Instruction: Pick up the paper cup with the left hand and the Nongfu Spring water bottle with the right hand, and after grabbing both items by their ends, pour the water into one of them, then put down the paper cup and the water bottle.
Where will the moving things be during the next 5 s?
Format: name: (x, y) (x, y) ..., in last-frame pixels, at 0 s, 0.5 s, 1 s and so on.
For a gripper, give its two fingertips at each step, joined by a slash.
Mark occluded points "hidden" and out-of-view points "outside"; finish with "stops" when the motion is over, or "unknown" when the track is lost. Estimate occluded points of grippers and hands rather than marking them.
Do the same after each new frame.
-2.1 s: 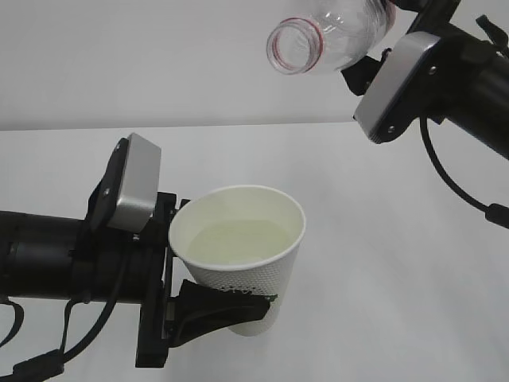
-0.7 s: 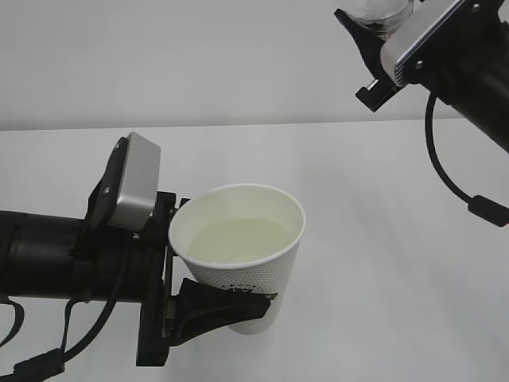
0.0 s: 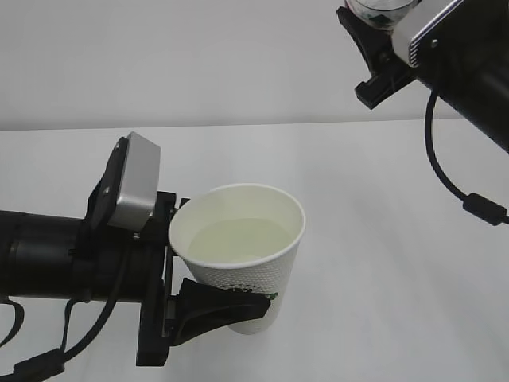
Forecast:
clear water bottle with red label: (382, 0) (385, 0) (390, 0) (398, 0) (417, 4) (429, 13) (436, 22) (436, 37) (437, 56) (451, 88) (463, 121)
robot's right gripper: (347, 16)/outside (345, 25)/outside (345, 38)/(382, 10) (360, 36)/(398, 16) (380, 42)/(419, 29) (394, 54)/(433, 46) (401, 63)/(441, 54) (394, 85)/(432, 76) (399, 94)/(437, 88) (412, 127)/(450, 123) (422, 157)/(460, 156)

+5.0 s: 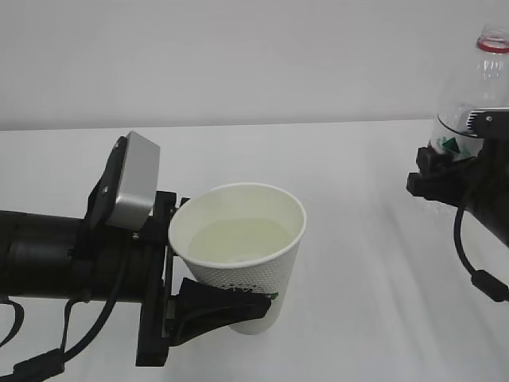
clear water bottle with red label: (464, 123) (480, 123) (496, 123) (479, 133) (467, 146) (460, 158) (456, 162) (456, 165) (455, 169) stops
robot's right gripper: (423, 159)/(461, 158) (436, 163)/(475, 162) (457, 156)/(496, 155) (437, 158)/(474, 155) (428, 174)/(464, 171) (422, 190)/(457, 187) (420, 194)/(454, 190) (418, 195)/(452, 192) (415, 195)/(458, 191) (416, 191)/(459, 187) (417, 198)/(461, 194)

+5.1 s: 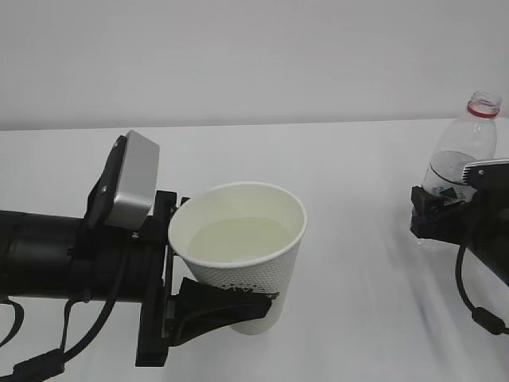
white paper cup: (242, 253) (242, 253) (242, 253) (242, 252) (241, 250) (239, 242) (235, 222) (223, 190) (204, 161) (190, 155) (175, 154)
robot's left gripper: (258, 248)/(265, 301) (258, 248)/(266, 301) (258, 248)/(266, 301) (258, 248)/(266, 301) (258, 246)/(266, 299) (257, 237)/(267, 286) (249, 220)/(265, 262) (235, 188)/(256, 220) (213, 159)/(240, 183) (198, 164)/(226, 185) (183, 158)/(214, 177)
robot's right gripper: (418, 199)/(461, 194) (420, 188)/(465, 185) (420, 195)/(466, 191) (430, 210)/(478, 207) (440, 213)/(489, 210) (440, 215)/(488, 212) (438, 216)/(485, 212) (438, 216)/(485, 212) (437, 216)/(484, 212) (436, 216)/(484, 213) (434, 217)/(480, 213)

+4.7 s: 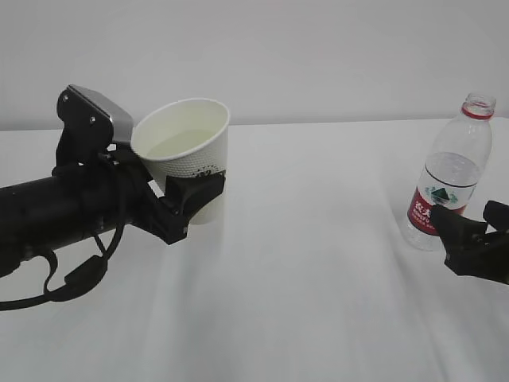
white paper cup: (187, 158) (169, 151) (116, 136) (76, 128) (36, 121) (16, 120) (16, 130) (20, 146) (26, 164) (30, 180) (29, 185)
robot's left gripper: (192, 161)/(221, 181) (170, 154)/(201, 171) (121, 140)/(154, 152) (80, 132)/(114, 141) (37, 128)/(73, 132) (15, 126)/(52, 127) (17, 135)/(54, 137) (21, 150)/(58, 150) (26, 167)/(61, 166) (30, 189)/(64, 188) (28, 190)/(63, 188)

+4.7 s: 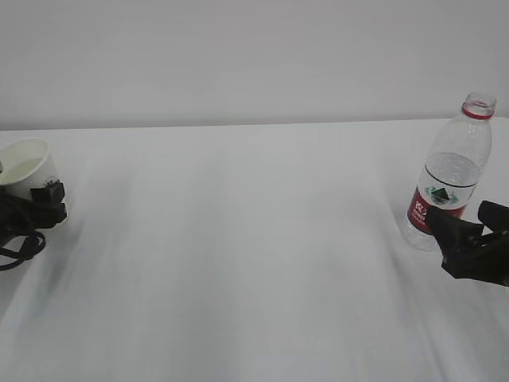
robot's left gripper: (29, 190)/(63, 188) (23, 190)/(62, 187) (17, 188)/(63, 184) (14, 177)/(62, 174) (14, 180)/(61, 176) (13, 180)/(60, 177) (16, 195)/(63, 191) (0, 216)/(49, 212) outside/(28, 215) outside/(22, 225) outside/(12, 208)
robot's right gripper: (431, 219)/(477, 213) (431, 219)/(477, 213) (431, 219)/(477, 213) (431, 219)/(477, 213) (431, 218)/(477, 213) (430, 218)/(476, 214) (428, 226)/(474, 221) (424, 244)/(468, 240) (424, 244)/(468, 240) (424, 244)/(468, 240) (437, 231)/(483, 226)

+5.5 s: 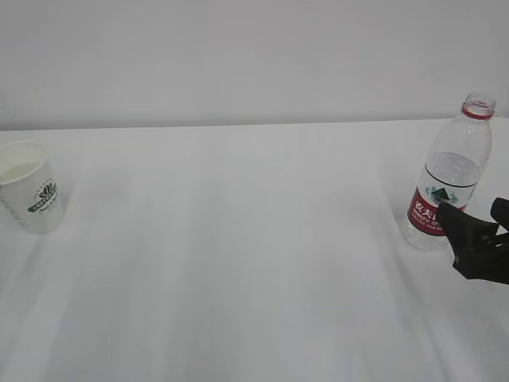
robot's right gripper: (442, 215)/(490, 210) (456, 190)/(506, 186) (475, 163)/outside (507, 154)/outside outside outside outside outside outside stops

